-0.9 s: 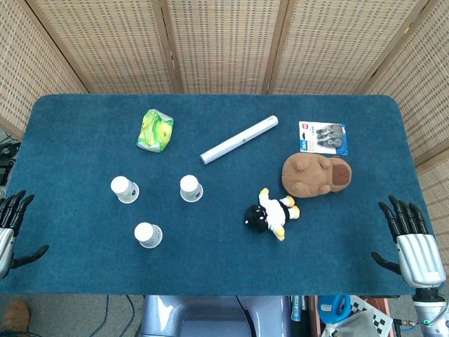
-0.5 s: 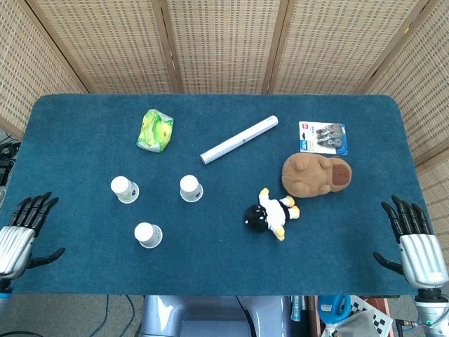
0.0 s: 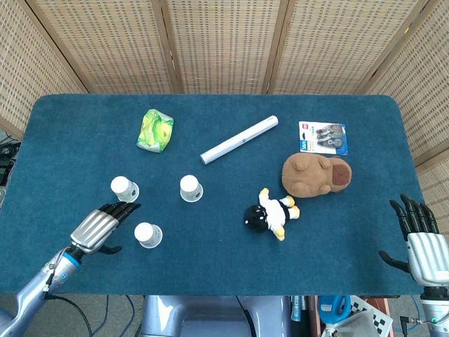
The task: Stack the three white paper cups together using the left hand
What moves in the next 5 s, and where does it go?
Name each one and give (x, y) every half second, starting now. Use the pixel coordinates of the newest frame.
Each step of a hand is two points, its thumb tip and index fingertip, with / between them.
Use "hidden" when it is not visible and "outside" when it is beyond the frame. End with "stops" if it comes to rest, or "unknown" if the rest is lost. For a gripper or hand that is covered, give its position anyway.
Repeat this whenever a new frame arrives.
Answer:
white paper cup: (148, 235) (148, 235) (152, 234) (155, 210) (169, 180) (180, 178) (189, 181) (191, 187) stops
left robot hand: (121, 248)/(140, 205) (139, 243)/(155, 212) (144, 243)/(154, 219) (147, 220)/(154, 196) (163, 190)/(168, 165) (174, 187)/(180, 164) (177, 189)/(184, 160) (152, 192)/(158, 145) (109, 204)/(112, 158) (120, 200)/(126, 167) (125, 196)/(126, 175)
right robot hand: (380, 252)/(391, 201) (382, 251)/(394, 199) (383, 251)/(396, 199) (382, 251)/(396, 199) (386, 249)/(401, 197) (387, 246)/(402, 196) (388, 247)/(403, 196) (387, 247)/(401, 197) stops

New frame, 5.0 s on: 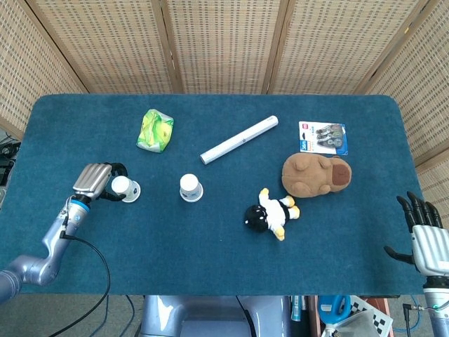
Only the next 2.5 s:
white paper cup: (126, 189) (135, 173) (177, 176) (183, 177) (188, 179) (190, 185)
left robot hand: (125, 196)/(126, 175) (132, 183)/(133, 159) (174, 184)/(177, 160) (180, 184)/(184, 156) (162, 183)/(163, 132) (96, 183)/(81, 128)
right robot hand: (385, 247)/(398, 197) (384, 247)/(397, 196) (389, 246)/(405, 195) (392, 246)/(409, 195) (390, 247)/(405, 196) (384, 249)/(398, 197)

